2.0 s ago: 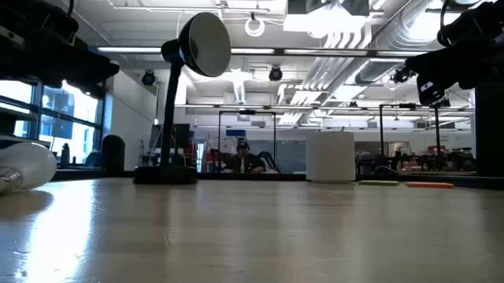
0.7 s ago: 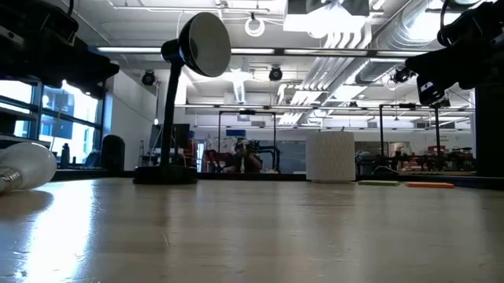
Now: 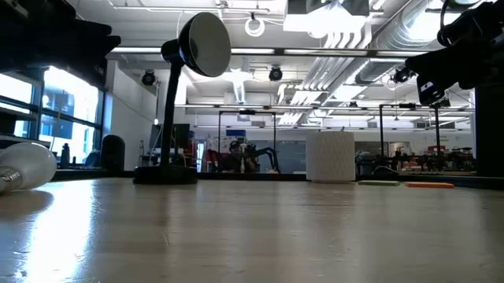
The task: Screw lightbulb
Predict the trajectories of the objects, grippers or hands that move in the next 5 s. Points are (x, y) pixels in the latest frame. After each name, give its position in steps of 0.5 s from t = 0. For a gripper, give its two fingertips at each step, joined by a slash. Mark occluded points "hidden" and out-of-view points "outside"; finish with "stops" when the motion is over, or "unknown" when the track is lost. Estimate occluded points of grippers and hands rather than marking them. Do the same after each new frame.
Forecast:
white lightbulb: (24, 167) (24, 167) (24, 167) (24, 167) (24, 167) (37, 167) (70, 167) (106, 146) (217, 32) hidden hidden
robot's left gripper: (120, 40)/(112, 32) (121, 79)/(117, 74) (66, 101)/(66, 101) outside outside (5, 184)/(31, 190) (39, 180)/(47, 185) (81, 159)/(82, 164) (210, 48)/(203, 36) outside outside
robot's right gripper: (405, 77)/(405, 77) (405, 77)/(405, 77) (405, 77)/(405, 77) (405, 77)/(405, 77) (405, 77)/(405, 77) (405, 77)/(405, 77) (405, 77)/(405, 77) (405, 77)/(405, 77) (405, 77)/(405, 77) (404, 49)/(404, 49) outside

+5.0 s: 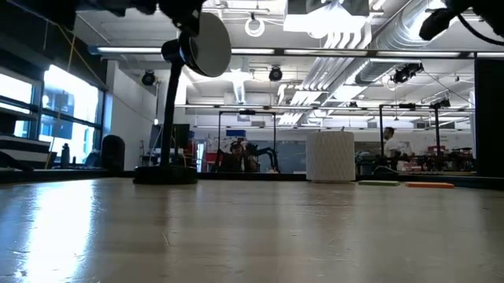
white lightbulb: hidden (218, 6) (221, 18) (222, 19) (223, 20) (230, 22) (264, 28) (298, 35) (286, 20) (286, 10) (293, 3)
robot's left gripper: outside (214, 26)/(211, 16) (209, 49)/(206, 37) (209, 54)/(207, 42) (209, 54)/(206, 43) (209, 55)/(206, 44) (192, 80)/(185, 65) (155, 95)/(162, 97) (137, 107)/(153, 112) (168, 105)/(184, 105) (190, 93)/(193, 93)
robot's right gripper: outside outside outside outside/(251, 12) (214, 19)/(214, 32) (217, 30)/(217, 41) (237, 17)/(237, 24) (291, 41)/(292, 47) (282, 9)/(288, 21) outside/(289, 13) outside/(293, 3)

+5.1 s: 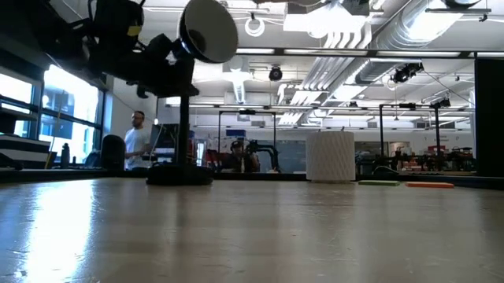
black gooseneck desk lamp: (192, 89) (198, 85) (184, 91) (175, 94) stops
robot's left gripper: (197, 91)/(199, 90) (214, 76)/(215, 74) (204, 66)/(207, 64) (186, 62)/(194, 58) (153, 46)/(149, 31) (159, 11)/outside (177, 17)/outside (187, 8)/outside (190, 15)/outside (190, 16)/outside (189, 9)/outside

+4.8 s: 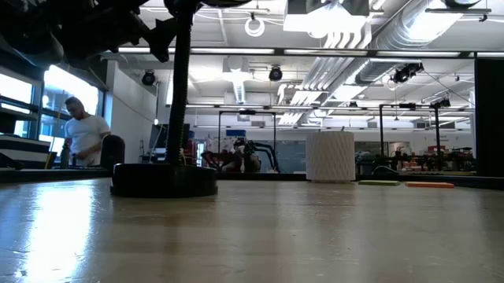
black gooseneck desk lamp: (179, 94) (172, 95) (156, 97) (141, 98) (132, 99) (134, 99) stops
robot's left gripper: (190, 13)/outside outside outside outside outside outside outside outside outside stops
robot's right gripper: outside outside outside/(214, 2) outside/(205, 4) outside/(204, 6) outside outside outside outside outside outside

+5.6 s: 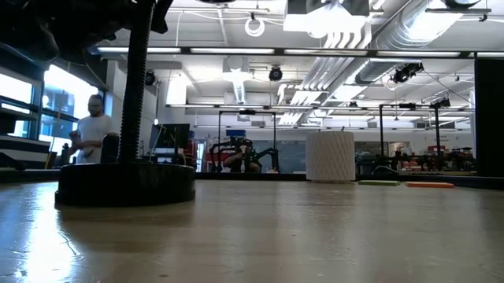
black gooseneck desk lamp: (138, 100) (139, 100) (139, 100) (139, 100) (140, 100) (140, 100) (141, 100) (139, 97) (148, 96) (144, 91) (142, 92)
robot's left gripper: outside outside outside outside (185, 4)/outside (186, 4)/outside (186, 7)/outside (185, 7)/outside (189, 24)/(171, 7) (179, 73)/(173, 62) (170, 76)/(166, 64)
robot's right gripper: outside outside (225, 20)/outside outside outside outside outside outside outside outside outside

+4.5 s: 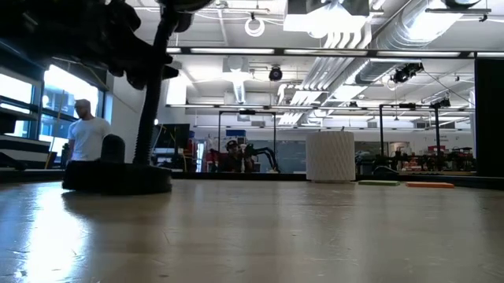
black gooseneck desk lamp: (144, 91) (142, 92) (139, 92) (138, 92) (140, 92) (143, 92) (154, 92) (166, 91) (172, 91) stops
robot's left gripper: (179, 73)/(173, 62) (170, 76)/(166, 64) (154, 80)/(152, 72) (139, 96)/(135, 91) (147, 104)/(146, 103) (157, 112)/(158, 111) (170, 112)/(172, 110) (166, 119)/(172, 110) (149, 74)/(153, 62) (164, 40)/(169, 31) (164, 24)/(170, 15)

